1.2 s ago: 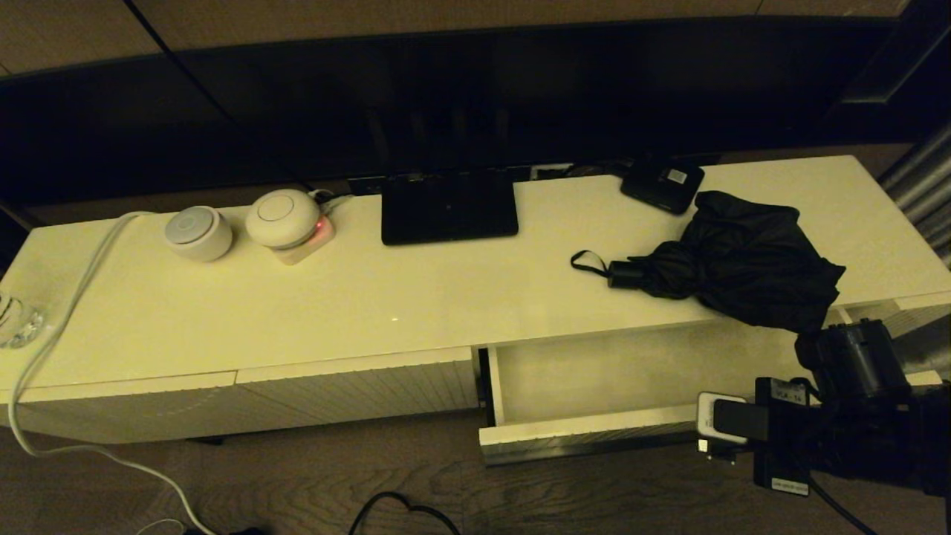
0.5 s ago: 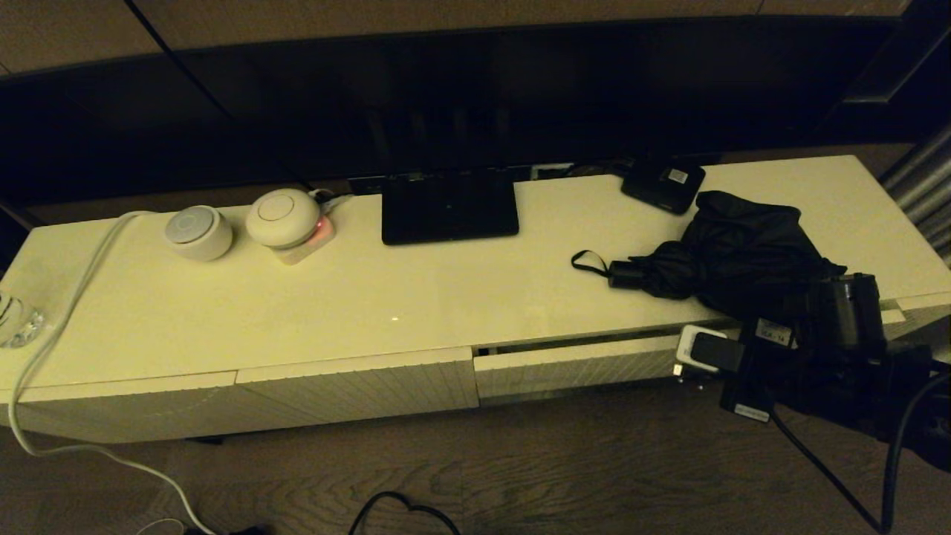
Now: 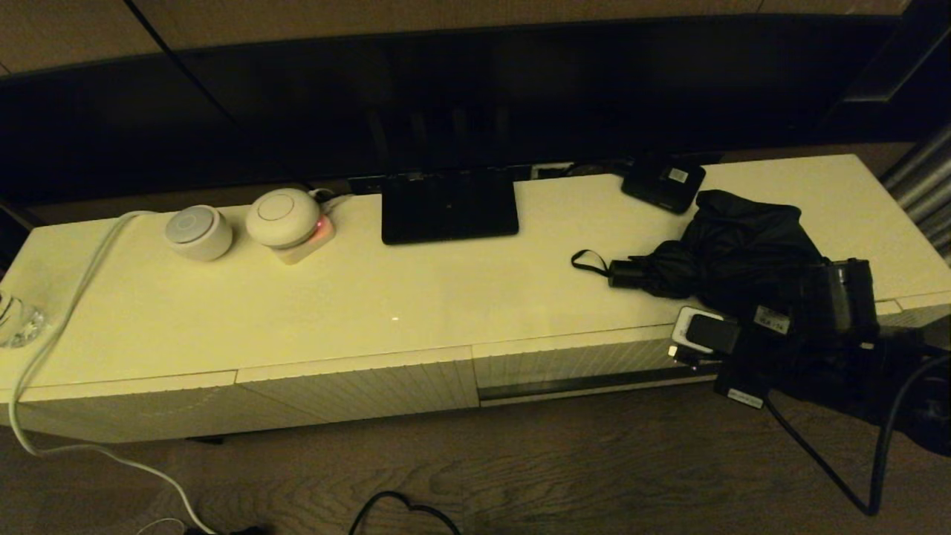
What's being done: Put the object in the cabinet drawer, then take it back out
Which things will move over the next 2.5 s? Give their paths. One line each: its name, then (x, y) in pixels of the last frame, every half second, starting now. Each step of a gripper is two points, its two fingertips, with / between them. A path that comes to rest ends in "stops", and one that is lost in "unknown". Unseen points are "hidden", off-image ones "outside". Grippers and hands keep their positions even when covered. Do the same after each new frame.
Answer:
robot's right gripper: (706, 335)/(707, 333) (794, 347)/(795, 345) outside outside outside outside

